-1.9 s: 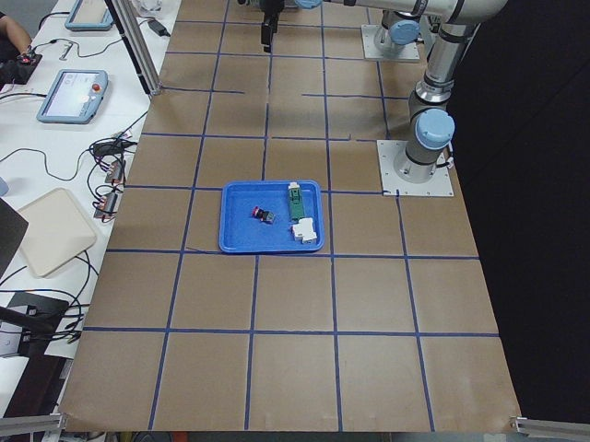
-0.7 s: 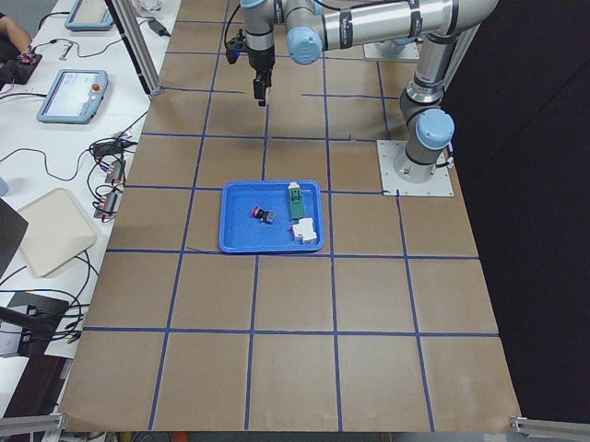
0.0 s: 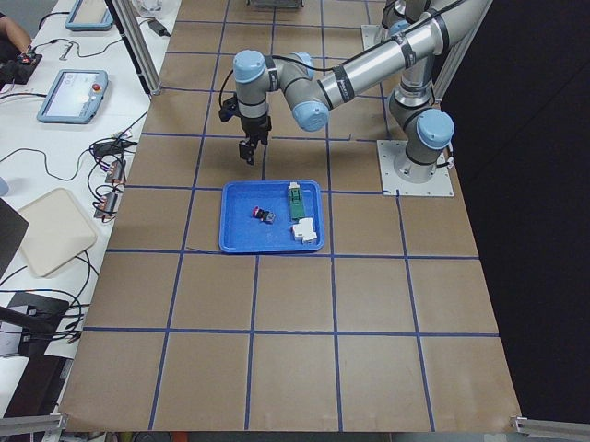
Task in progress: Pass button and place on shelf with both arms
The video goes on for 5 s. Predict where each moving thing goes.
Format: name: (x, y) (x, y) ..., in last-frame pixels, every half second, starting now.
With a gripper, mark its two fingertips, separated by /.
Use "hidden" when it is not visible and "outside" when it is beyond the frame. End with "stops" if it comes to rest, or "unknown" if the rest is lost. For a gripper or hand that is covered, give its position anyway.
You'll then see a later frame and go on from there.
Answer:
red and black push button: (263, 215) (263, 215) (263, 215) (259, 206) (249, 188) (243, 164) (251, 111) (260, 58) (266, 20) hidden hidden
robot's left gripper: (251, 170)/(265, 152) (255, 207)/(273, 191) (257, 221)/(275, 205) (259, 220)/(270, 210) (250, 209)/(259, 203) (235, 145)/(246, 141) (240, 80)/(252, 78) (255, 38)/(266, 37) (265, 8)/(276, 8) outside outside

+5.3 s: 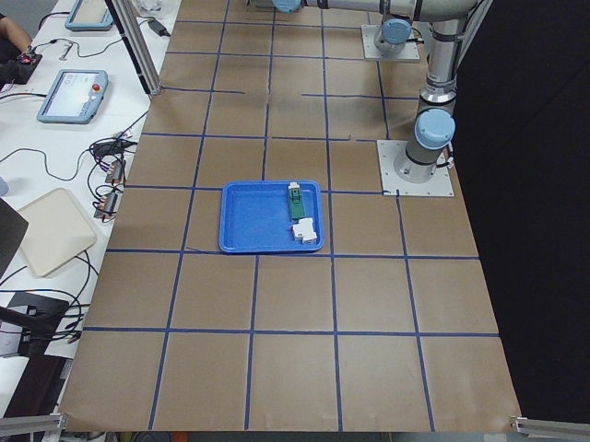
robot's left gripper: outside outside outside outside outside outside outside outside (252, 7)/(277, 6) (243, 29)/(267, 24) (253, 44)/(273, 35)

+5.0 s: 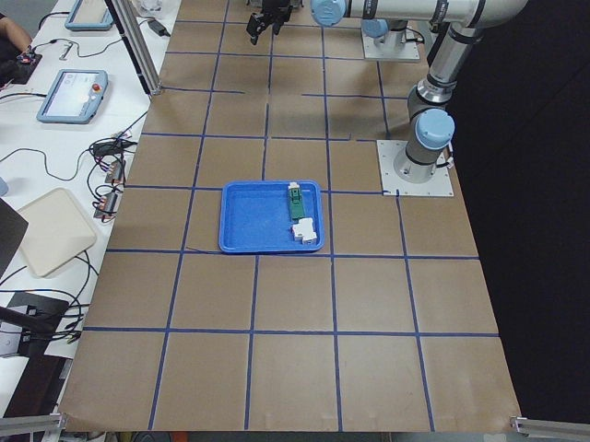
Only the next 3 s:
robot's left gripper: (253, 44)/(273, 35) (265, 57)/(277, 41) (276, 58)/(282, 39) (288, 60)/(294, 41) (296, 65)/(301, 46) (293, 68)/(298, 49) (290, 67)/(293, 48)

